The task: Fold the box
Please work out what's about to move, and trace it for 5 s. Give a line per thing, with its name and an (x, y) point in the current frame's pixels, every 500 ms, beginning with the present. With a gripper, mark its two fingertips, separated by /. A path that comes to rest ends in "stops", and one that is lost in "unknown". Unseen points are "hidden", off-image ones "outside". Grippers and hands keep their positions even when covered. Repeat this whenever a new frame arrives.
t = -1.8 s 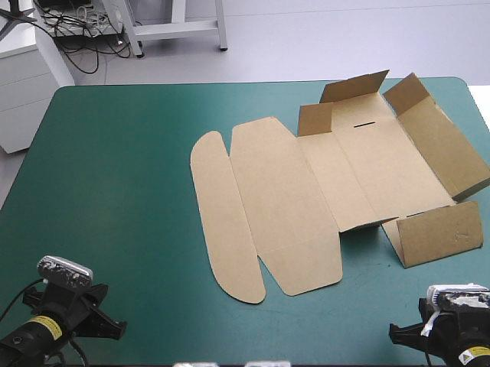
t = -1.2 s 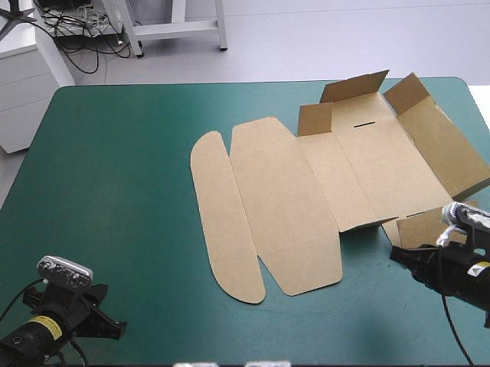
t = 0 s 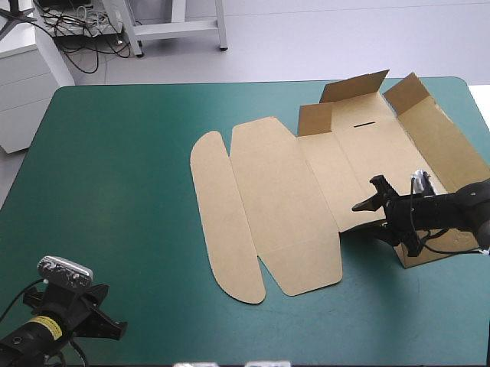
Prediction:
brown cardboard box: (337, 186) (336, 187) (337, 195) (347, 204) (325, 208) (266, 222) (251, 250) stops
left black gripper: (93, 296)/(98, 298) (93, 296)/(98, 298) (93, 296)/(98, 298) (93, 296)/(98, 298) (93, 296)/(98, 298) (93, 296)/(98, 298) (93, 296)/(98, 298) (93, 296)/(98, 298) (93, 296)/(98, 298) (94, 295)/(98, 298) (96, 282)/(100, 284)
right black gripper: (352, 209)/(357, 232) (361, 221)/(364, 231) (376, 230)/(378, 233) (410, 219)/(413, 220) (381, 178)/(384, 177) (291, 156)/(294, 154) (253, 169)/(253, 166) (252, 174)/(253, 157) (366, 124)/(378, 111) (444, 150)/(463, 144) (454, 214)/(473, 213)

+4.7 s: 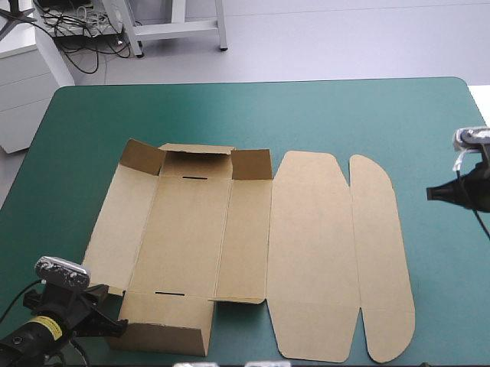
left black gripper: (94, 295)/(99, 297) (99, 256)/(104, 258) (81, 209)/(83, 211) (46, 172)/(47, 175) (44, 183)/(45, 187) (65, 190)/(65, 193) (104, 228)/(98, 238) (127, 245)/(116, 258) (132, 247)/(124, 256) (132, 250)/(129, 253) (137, 219)/(134, 222)
right black gripper: (465, 184)/(487, 183) (454, 221)/(468, 220) (454, 225)/(463, 224) (455, 223)/(460, 222) stops

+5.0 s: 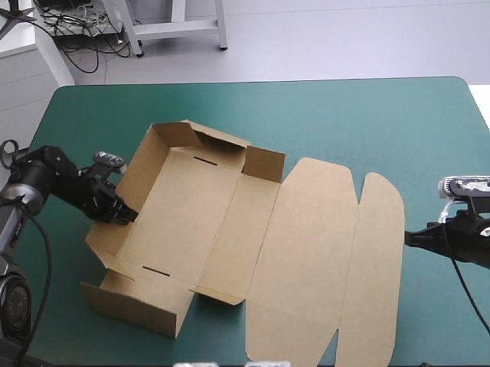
brown cardboard box: (248, 248) (260, 244) (273, 240) (285, 236) (288, 237) (291, 238) (292, 239) (292, 239) (292, 242) stops
left black gripper: (137, 216)/(134, 219) (173, 195)/(171, 196) (209, 173)/(208, 172) (244, 152)/(244, 149) (247, 159)/(247, 155) (250, 166)/(250, 162) (251, 168)/(251, 164) (251, 169)/(251, 165) (251, 177)/(251, 173) stops
right black gripper: (452, 222)/(457, 222) (446, 223)/(450, 222) (440, 224)/(443, 222) (433, 225)/(436, 222) (417, 221)/(420, 219) (402, 218)/(403, 215) (404, 172)/(406, 169) (416, 106)/(418, 103) (397, 124)/(398, 121) (381, 148)/(382, 145) (381, 163)/(381, 160)

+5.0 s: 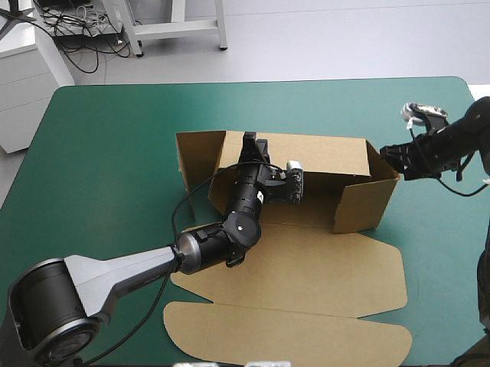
left black gripper: (250, 177)/(250, 173) (250, 177)/(250, 173) (250, 177)/(250, 173) (250, 177)/(250, 173) (250, 175)/(250, 171) (247, 174)/(247, 171) (245, 173)/(245, 169) (252, 168)/(255, 151) (260, 164)/(267, 131) (210, 145)/(211, 97) (81, 129)/(86, 118)
right black gripper: (381, 161)/(382, 158) (372, 181)/(372, 178) (365, 200)/(365, 196) (364, 203)/(364, 199) (348, 197)/(361, 198) (341, 195)/(351, 197) (344, 187)/(348, 187) (341, 178)/(345, 179) (339, 169)/(343, 170) (338, 157)/(341, 158) (346, 166)/(350, 167)

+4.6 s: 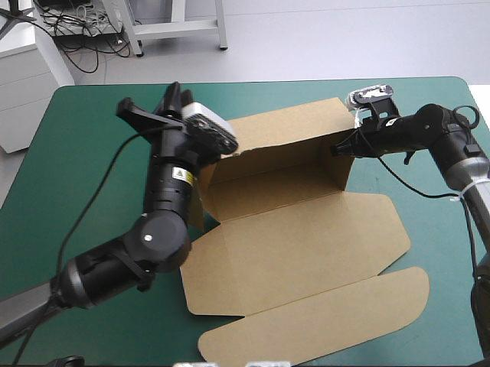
brown cardboard box: (292, 233) (283, 253) (286, 254) (282, 240) (280, 236) (280, 235) (280, 229) (280, 223) (279, 218) (280, 216) (286, 219)
left black gripper: (181, 136)/(177, 83) (51, 130)/(58, 132) (58, 184)/(63, 185) (62, 189)/(66, 190) (69, 193)/(73, 194) (77, 196)/(81, 197) (79, 193)/(82, 195) (81, 190)/(84, 192) (87, 187)/(90, 189) (133, 167)/(134, 171) (164, 163)/(165, 167)
right black gripper: (338, 153)/(341, 154) (349, 170)/(353, 171) (342, 165)/(346, 165) (336, 142)/(350, 145) (338, 141)/(354, 143) (342, 149)/(356, 150) (339, 150)/(350, 150) (337, 151)/(344, 151) (335, 150)/(339, 150) (337, 145)/(341, 145) (336, 146)/(340, 146)

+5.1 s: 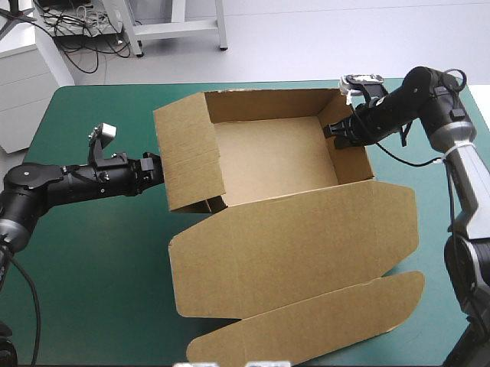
brown cardboard box: (289, 220) (272, 235) (255, 249) (241, 253) (240, 253) (235, 253) (241, 253) (250, 254) (254, 255) stops
left black gripper: (172, 164)/(172, 168) (174, 178)/(174, 182) (175, 192)/(175, 196) (174, 201)/(174, 205) (168, 204)/(168, 208) (159, 202)/(159, 205) (169, 197)/(170, 200) (183, 193)/(185, 195) (194, 195)/(196, 196) (201, 188)/(203, 189) (181, 153)/(183, 154)
right black gripper: (335, 146)/(339, 146) (311, 155)/(315, 154) (287, 163)/(291, 163) (272, 168)/(276, 167) (274, 172)/(277, 171) (274, 173)/(278, 173) (286, 175)/(290, 175) (300, 178)/(304, 177) (301, 182)/(305, 181) (292, 173)/(296, 173) (299, 147)/(303, 146)

